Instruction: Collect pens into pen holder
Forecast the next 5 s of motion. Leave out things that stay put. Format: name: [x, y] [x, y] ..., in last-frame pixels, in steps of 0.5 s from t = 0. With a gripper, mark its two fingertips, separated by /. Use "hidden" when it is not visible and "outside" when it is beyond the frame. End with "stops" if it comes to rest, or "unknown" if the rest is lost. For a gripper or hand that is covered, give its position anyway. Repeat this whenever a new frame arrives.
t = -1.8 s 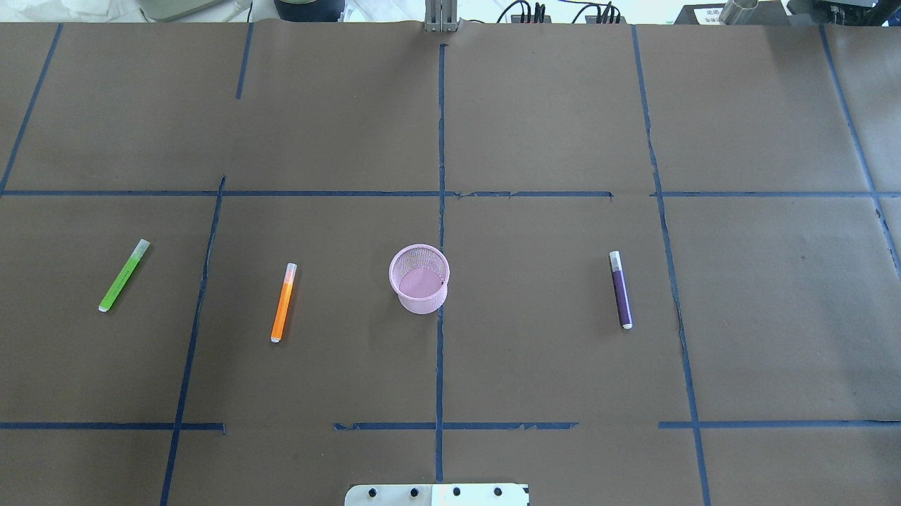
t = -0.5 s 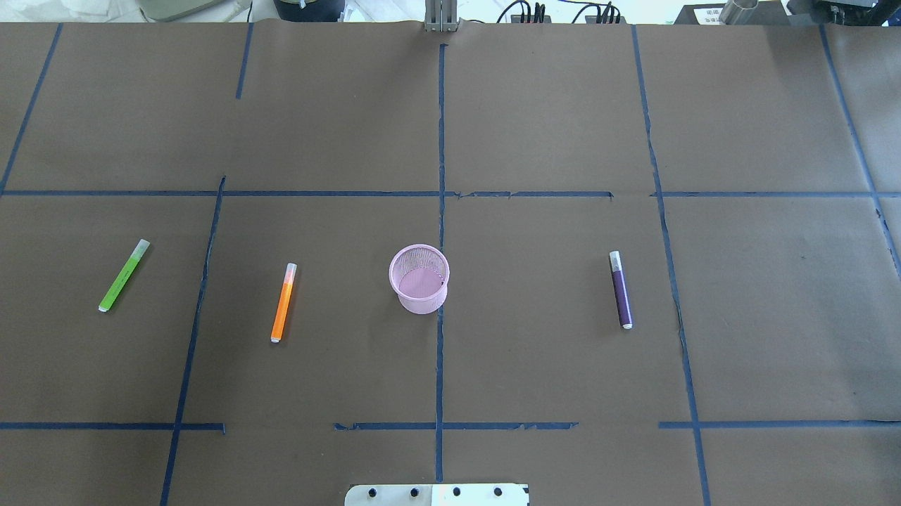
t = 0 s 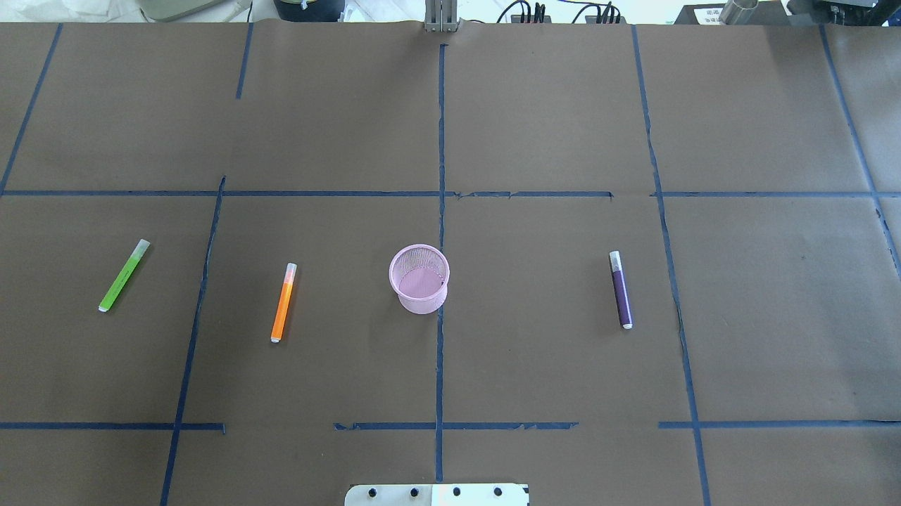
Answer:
green pen: [124, 275] [124, 275] [124, 275] [124, 275] [124, 276] [125, 276] [126, 277] [129, 275] [168, 241] [280, 232] [379, 249]
robot's left gripper: outside outside [23, 247]/[63, 265] [85, 259]/[125, 276] [111, 261]/[146, 276] [125, 269]/[139, 275] [124, 271]/[136, 276] [128, 271]/[136, 274] [161, 236]/[168, 240] [268, 215]/[276, 220] [398, 252]/[407, 258]

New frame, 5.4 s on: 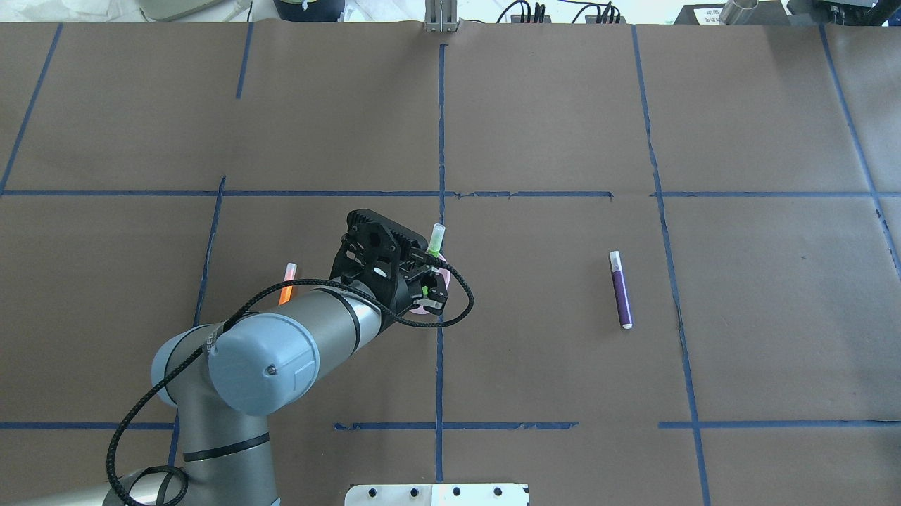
robot's left gripper: [426, 258]/[435, 263] [418, 253]/[444, 266] [401, 239]/[439, 259] [347, 216]/[395, 239] [324, 207]/[376, 229] [324, 207]/[376, 228] [323, 206]/[375, 227] [323, 206]/[375, 227] [322, 204]/[375, 225] [317, 201]/[370, 221] [271, 193]/[324, 210]
robot's right gripper: outside outside outside outside outside outside outside outside outside outside [812, 223]/[821, 223]

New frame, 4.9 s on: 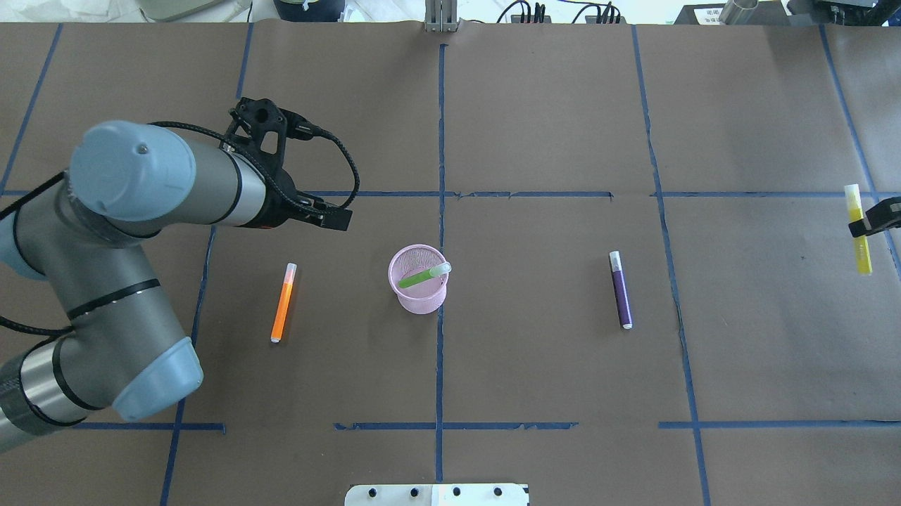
yellow pen: [857, 229] [691, 218] [550, 224] [501, 231] [452, 238] [424, 272] stops
robot's left gripper: [289, 196]/[342, 215] [227, 196]/[279, 209] [200, 208]/[252, 219] [195, 211]/[246, 221] [197, 212]/[249, 219] [207, 213]/[259, 218] [247, 233]/[297, 239] [251, 266]/[302, 272] [262, 290]/[305, 297] [270, 299]/[300, 304] [270, 300]/[296, 306]
robot's right gripper: [851, 230]/[859, 229] [679, 219]/[689, 219] [517, 224]/[528, 226] [450, 220]/[461, 223] [435, 230]/[444, 233] [415, 242]/[451, 252] [442, 242]/[496, 258] [518, 228]/[570, 242] [576, 225]/[628, 236] [596, 227]/[648, 239] [596, 228]/[648, 239]

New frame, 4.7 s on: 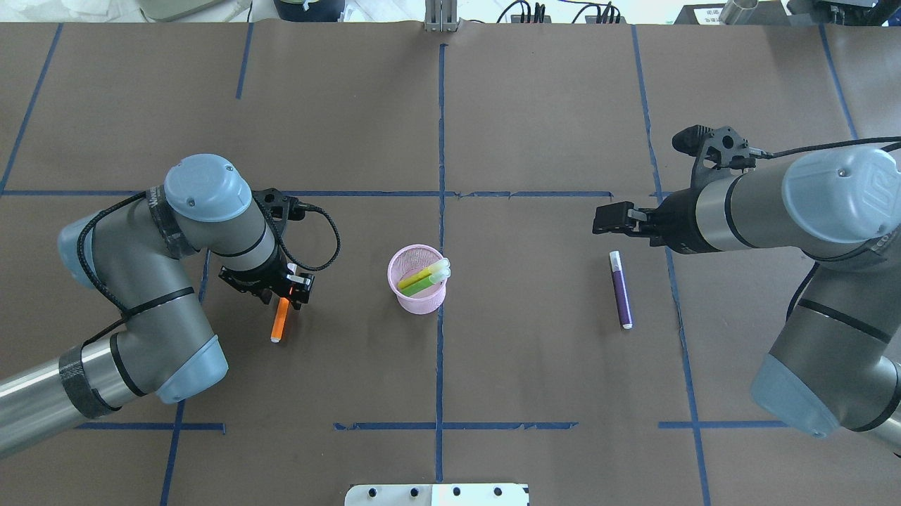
orange pen: [283, 302] [291, 293] [300, 284] [330, 267] [373, 246] [416, 225] [411, 232] [408, 245] [408, 261] stops
robot's left gripper: [270, 300]/[299, 305] [273, 301]/[293, 305] [286, 295]/[295, 297] [326, 242]/[336, 245] [385, 218]/[395, 220] [413, 224]/[424, 226] [410, 234]/[421, 236] [406, 249]/[421, 250] [392, 258]/[442, 261] [352, 253]/[400, 256] [235, 243]/[280, 250]
robot's right gripper: [596, 228]/[648, 239] [596, 228]/[649, 239] [597, 227]/[649, 239] [607, 227]/[660, 239] [637, 225]/[692, 235] [645, 225]/[700, 234] [645, 224]/[700, 233] [645, 225]/[700, 233] [644, 226]/[699, 235] [614, 233]/[668, 242] [592, 262]/[646, 263]

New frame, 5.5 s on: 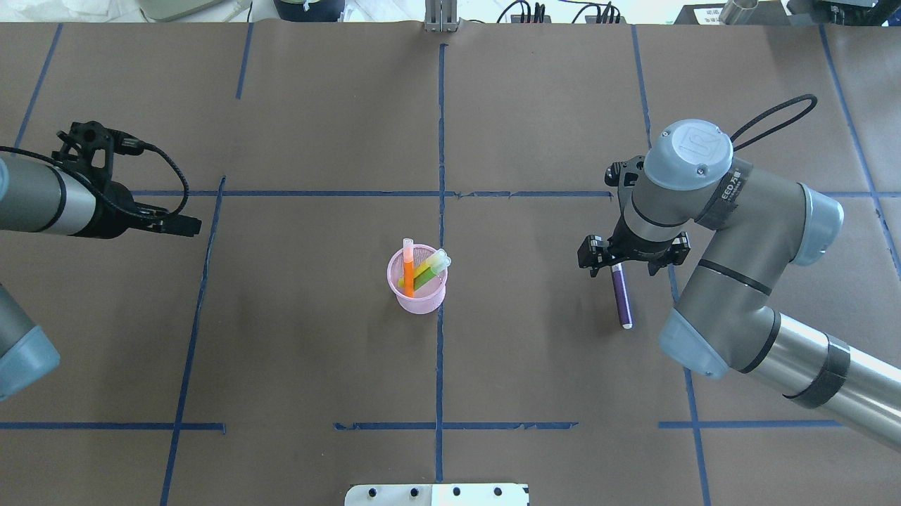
purple pen: [621, 290] [621, 290] [621, 290] [621, 290] [603, 273] [553, 258] [489, 248] [449, 251] [439, 254] [430, 262] [415, 271]
robot's left gripper: [138, 212]/[188, 225] [90, 214]/[142, 228] [81, 215]/[133, 230] [79, 216]/[131, 231] [78, 217]/[130, 231] [80, 216]/[132, 230] [82, 214]/[135, 229] stops
robot's right gripper: [595, 274]/[648, 272] [595, 283]/[648, 282] [599, 290]/[647, 288] [613, 292]/[631, 290] [608, 281]/[618, 280] [543, 256]/[553, 257] [474, 245]/[486, 247] [441, 256]/[452, 258] [438, 249]/[448, 251] [427, 254]/[456, 259] [415, 256]/[475, 263]

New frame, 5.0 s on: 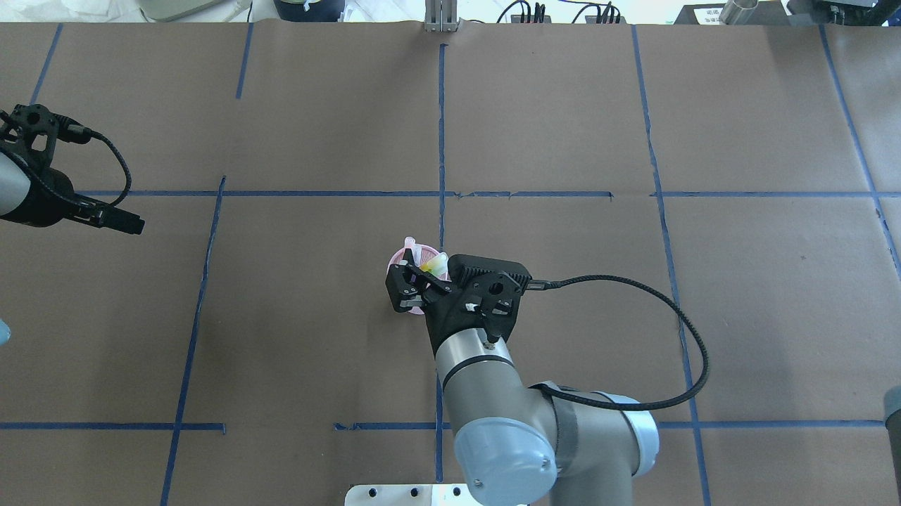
robot's left gripper: [87, 213]/[138, 229] [69, 215]/[118, 237] outside/[47, 226] outside outside outside outside outside outside outside outside
robot's right gripper: [417, 256]/[477, 263] [507, 248]/[564, 252] [651, 227]/[707, 228] [827, 215]/[883, 205] outside outside outside outside outside outside outside

